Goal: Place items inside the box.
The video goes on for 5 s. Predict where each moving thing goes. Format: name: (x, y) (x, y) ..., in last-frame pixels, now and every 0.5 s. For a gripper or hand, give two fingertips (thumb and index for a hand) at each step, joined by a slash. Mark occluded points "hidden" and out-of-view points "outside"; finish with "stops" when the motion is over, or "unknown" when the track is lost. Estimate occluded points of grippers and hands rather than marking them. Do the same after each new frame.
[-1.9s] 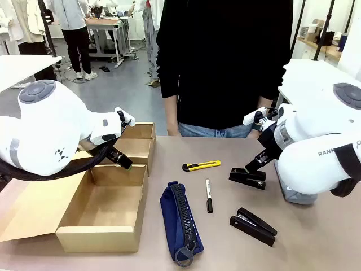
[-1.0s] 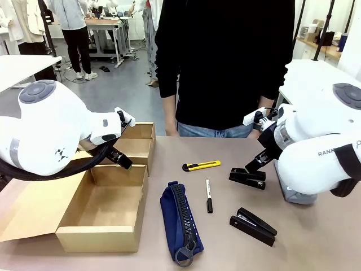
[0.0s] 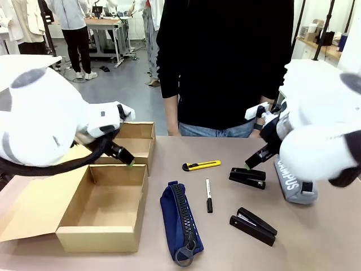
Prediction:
light blue pencil case: (296, 175) (296, 175) (296, 175) (296, 175) (296, 175) (296, 175) (296, 176) (263, 152) (223, 123) (167, 118) (120, 120)
hand on the left: (182, 142)/(177, 150) (183, 142)/(177, 150) (184, 142)/(178, 150) (184, 142)/(178, 150) (183, 142)/(178, 150) (183, 142)/(177, 150) (182, 141)/(176, 149) (188, 128)/(183, 136) (196, 113)/(193, 120) (162, 104)/(154, 109) (123, 105)/(110, 104)
hand on the right: (247, 141)/(252, 149) (247, 141)/(251, 149) (246, 141)/(250, 149) (241, 137)/(244, 144) (235, 132)/(237, 138) (263, 151)/(268, 158) (290, 169)/(300, 178) (256, 144)/(267, 156) (206, 107)/(217, 122) (209, 108)/(211, 120) (228, 117)/(227, 125)
robot's left gripper: (132, 165)/(113, 154) (87, 135)/(75, 136) outside outside outside stops
robot's right gripper: (266, 154)/(246, 165) (334, 128)/(317, 117) outside outside outside outside outside outside outside outside/(355, 177) (298, 202)/(278, 193)

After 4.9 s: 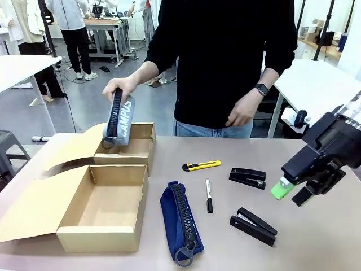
light blue pencil case: (120, 117) (120, 130) (120, 143) stops
navy blue pencil case: (181, 221) (181, 221) (181, 221) (181, 221) (181, 221) (181, 221) (180, 220) (179, 220) (178, 218) (192, 215) (199, 210)
hand on the left: (122, 102)/(110, 100) (123, 119)/(111, 120) (124, 136)/(112, 139) (135, 135)/(126, 140) (147, 133)/(140, 141) (153, 133)/(148, 141) (153, 134)/(148, 142) (153, 135)/(148, 143) (159, 136)/(154, 144) (184, 134)/(180, 141) (202, 142)/(198, 149)
robot's right gripper: (296, 202)/(276, 194) (312, 196)/(294, 188) (217, 205)/(192, 210) (200, 207)/(170, 214) (212, 212)/(178, 214) (198, 218)/(165, 219) (189, 228)/(167, 230) (185, 226)/(169, 228) (180, 222)/(177, 222) (186, 223)/(183, 223) (203, 225)/(200, 224)

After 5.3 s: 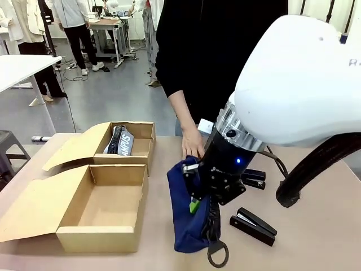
navy blue pencil case: (195, 206) (187, 199) (139, 191) (108, 187) (102, 190) (105, 191) (103, 200) (104, 200) (108, 200) stops
yellow utility knife: hidden (193, 146) hidden hidden hidden hidden hidden hidden hidden hidden (135, 148)
hand on the left: (203, 158)/(197, 164) (191, 142)/(185, 146) (158, 141)/(151, 145) (138, 140)/(131, 145) outside outside outside outside outside outside outside
hand on the right: outside outside outside outside (241, 139)/(245, 147) outside outside outside outside (228, 140)/(233, 148) (237, 140)/(242, 148)
robot's right gripper: (196, 212)/(193, 211) (188, 204)/(185, 203) (173, 201)/(171, 200) (105, 191)/(102, 190) (106, 193)/(103, 192) (110, 194)/(107, 193) (106, 205)/(104, 204) (116, 204)/(90, 197) (113, 206)/(81, 197) (113, 199)/(81, 188) (166, 173)/(136, 153)

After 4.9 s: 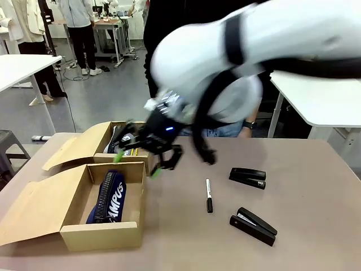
white marker with black cap: (209, 196) (209, 196) (207, 192) (204, 185) (175, 147) (151, 137) (147, 148) stops
hand on the left: outside (186, 126)/(178, 134) (192, 144)/(185, 151) (203, 173)/(196, 179) (179, 145)/(173, 155) (153, 130)/(147, 142) (154, 130)/(147, 138) (167, 124)/(162, 129) (154, 135)/(149, 143) stops
hand on the right: (236, 140)/(241, 148) (241, 139)/(245, 147) (243, 139)/(247, 147) (243, 139)/(247, 147) (239, 140)/(244, 148) (234, 141)/(239, 149) (229, 141)/(234, 148) (224, 140)/(229, 148) (226, 139)/(231, 147) stops
robot's right gripper: (151, 177)/(119, 161) (188, 175)/(160, 152) (215, 138)/(198, 105) (360, 108)/outside outside outside outside outside (345, 188)/(357, 165) (309, 177)/(308, 181) (310, 180)/(309, 184)

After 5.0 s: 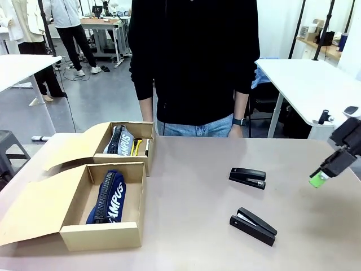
black stapler: (248, 178) (248, 178) (248, 178) (240, 161) (217, 144) (184, 128) (152, 120) (135, 138) (138, 144) (140, 146) (143, 146)
hand on the left: (155, 136)/(149, 144) (165, 138)/(160, 146) (168, 139)/(161, 147) (172, 138)/(165, 145) (171, 132)/(164, 139) (167, 122)/(159, 130) (158, 119)/(147, 126) (142, 135)/(127, 137) (145, 143)/(130, 143) (146, 147)/(133, 147) (148, 146)/(137, 150)
hand on the right: (227, 138)/(232, 146) (219, 127)/(219, 133) (240, 177)/(253, 182) (238, 155)/(247, 165) (231, 139)/(237, 150) (222, 127)/(224, 137) (219, 122)/(220, 131) (236, 137)/(239, 145) (239, 139)/(243, 147) (238, 139)/(242, 147) (236, 139)/(240, 147)
robot's right gripper: (310, 180)/(309, 184) (289, 160)/(285, 170) outside/(357, 158) outside (348, 166)/(341, 163) (294, 190)/(287, 199) (285, 194)/(267, 200) (292, 225)/(265, 235) (288, 231)/(254, 237) (281, 239)/(242, 236) (279, 233)/(241, 231)

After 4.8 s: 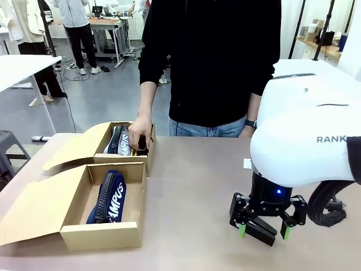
black stapler: (254, 226) (254, 226) (254, 226) (254, 226) (254, 226) (254, 226) (254, 226) (247, 213) (238, 197) (228, 180) (202, 187)
cardboard box with lid: (113, 147) (113, 147) (113, 147) (113, 147) (113, 147) (113, 147) (113, 147) (113, 144) (114, 140) (115, 136) (125, 141)
hand on the left: (148, 147)/(136, 150) (148, 145)/(137, 150) (148, 124)/(140, 128) (151, 123)/(145, 129) (155, 132)/(150, 140) (159, 135)/(154, 143) (163, 138)/(158, 145) (144, 120)/(139, 131) (118, 98)/(114, 112) (92, 75)/(89, 93) (136, 94)/(126, 104)
hand on the right: (237, 139)/(241, 147) (234, 139)/(239, 147) (229, 139)/(234, 147) (226, 139)/(230, 147) (223, 136)/(227, 144) (221, 130)/(223, 138) (218, 125)/(220, 133) (176, 115)/(174, 129) (124, 104)/(119, 125) (72, 93)/(63, 121) (125, 117)/(117, 132)
robot's right gripper: (281, 237)/(242, 234) (270, 211)/(240, 224) (253, 199)/(234, 217) (256, 197)/(239, 216) (260, 199)/(245, 219) (258, 215)/(246, 236) (247, 226)/(245, 230) (249, 219)/(243, 228) (247, 223)/(238, 228) (224, 178)/(212, 170) (203, 183)/(191, 177)

